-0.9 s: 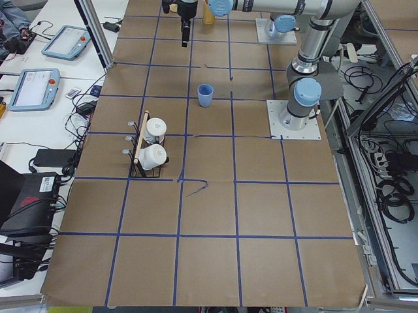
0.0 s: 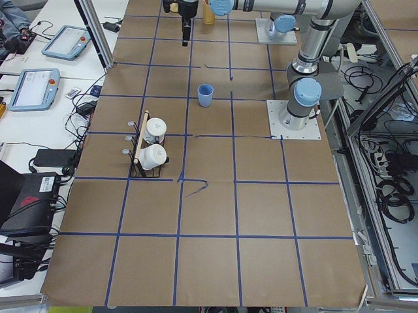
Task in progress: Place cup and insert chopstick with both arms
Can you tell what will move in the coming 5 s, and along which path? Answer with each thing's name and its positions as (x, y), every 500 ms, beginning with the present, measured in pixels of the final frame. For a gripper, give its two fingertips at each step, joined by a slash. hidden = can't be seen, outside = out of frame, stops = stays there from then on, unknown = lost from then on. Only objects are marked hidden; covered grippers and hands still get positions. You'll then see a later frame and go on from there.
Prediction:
light blue cup: (205, 95) (205, 95) (205, 95) (205, 95) (205, 95) (205, 95) (205, 95) (205, 95) (204, 95) (203, 80) (202, 68)
black gripper: (185, 46)/(185, 43) (185, 47)/(185, 44) (185, 49)/(186, 46) (186, 52)/(187, 48) (187, 54)/(187, 50) (195, 75)/(195, 70) (203, 95)/(202, 90) (205, 100)/(204, 95) (204, 98)/(204, 96) (203, 83)/(203, 81) (202, 71)/(202, 68)

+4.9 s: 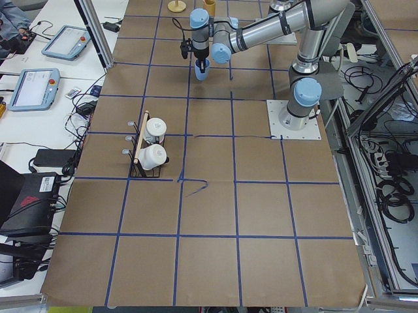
light blue cup: (202, 70) (201, 65) (201, 59) stops
pink chopstick: hidden hidden hidden hidden hidden hidden hidden (194, 30) (194, 33) (194, 41) (194, 50)
black gripper: (202, 72)/(202, 70) (202, 67)/(201, 64) (202, 61)/(201, 58) (197, 57)/(197, 54) (193, 53)/(193, 49) (190, 50)/(191, 47) (190, 51)/(190, 47) (190, 51)/(191, 48) (197, 52)/(197, 49) stops

